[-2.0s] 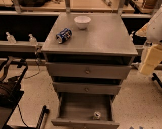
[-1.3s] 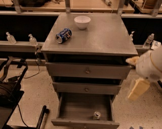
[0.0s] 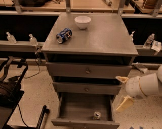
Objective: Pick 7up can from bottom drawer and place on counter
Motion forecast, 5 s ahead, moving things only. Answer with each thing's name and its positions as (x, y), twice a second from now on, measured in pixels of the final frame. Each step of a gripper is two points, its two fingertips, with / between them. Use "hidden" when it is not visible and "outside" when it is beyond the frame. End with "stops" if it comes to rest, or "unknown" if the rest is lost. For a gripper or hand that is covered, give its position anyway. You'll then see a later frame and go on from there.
robot gripper: (116, 77)/(117, 111) (114, 80)/(114, 113) (111, 82)/(111, 114) (105, 86)/(106, 118) (99, 93)/(102, 123) (99, 93)/(102, 123) (99, 95)/(100, 123) (99, 98)/(98, 125) (101, 102)/(98, 125) (100, 106)/(97, 123) (100, 108)/(97, 123)

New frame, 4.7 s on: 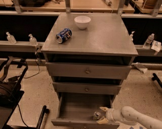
silver-green 7up can: (97, 116) (97, 116) (97, 116) (97, 116) (97, 115) (96, 115) (94, 111) (98, 109) (105, 114) (99, 106) (99, 102)
robot gripper: (100, 108)/(97, 122) (100, 108)/(97, 122) (100, 108)/(96, 120) (99, 109)/(96, 118) (99, 110)/(96, 118) (98, 109)/(95, 117) (96, 105)/(94, 114) (97, 102)/(96, 109) (99, 101)/(100, 103) (99, 103)/(98, 105) (101, 103)/(98, 110)

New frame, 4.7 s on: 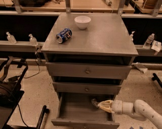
silver-green 7up can: (97, 104) (101, 102) (105, 100) stops
robot gripper: (98, 104)/(98, 106) (103, 103)/(99, 112) (108, 101)/(99, 118) (109, 100)/(99, 118) (109, 99)/(98, 116) (109, 98)/(96, 114) (109, 97)/(96, 111) (109, 97)/(96, 109) (106, 98)/(97, 106) (104, 98)/(98, 104) (104, 98)/(97, 104)

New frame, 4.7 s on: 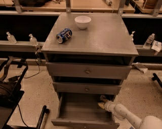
robot gripper: (103, 98)/(98, 103) (104, 98)/(97, 104) (105, 98)/(96, 105) (106, 98)/(96, 105) (107, 98)/(98, 104) (107, 98)/(99, 103) (107, 98)/(100, 103) (107, 98)/(101, 102) stops

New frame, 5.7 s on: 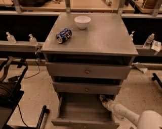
silver-green 7up can: (104, 99) (104, 100) (104, 100) (103, 100) (103, 100) (103, 99) (103, 99) (101, 99) (97, 99) (95, 99) (93, 99)
robot gripper: (107, 99)/(102, 102) (107, 99)/(99, 104) (108, 99)/(97, 106) (108, 99)/(98, 105) (107, 99)/(99, 105) (108, 99)/(99, 104) (107, 99)/(98, 105) (106, 99)/(99, 104) (104, 100)/(99, 104) (99, 102)/(94, 106) (96, 102)/(90, 109)

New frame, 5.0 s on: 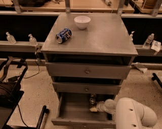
silver-green 7up can: (93, 99) (93, 99) (93, 99) (93, 98) (92, 97) (91, 96) (90, 96) (92, 98) (95, 100) (102, 106) (112, 110)
robot gripper: (96, 102)/(90, 109) (97, 102)/(90, 109) (97, 99)/(89, 107) (97, 97)/(89, 104) (96, 96)/(87, 102) (95, 95)/(87, 100) (95, 95)/(88, 100) (96, 97)/(91, 101) (99, 99)/(94, 104) (106, 105)/(101, 112) (116, 109)/(111, 117)

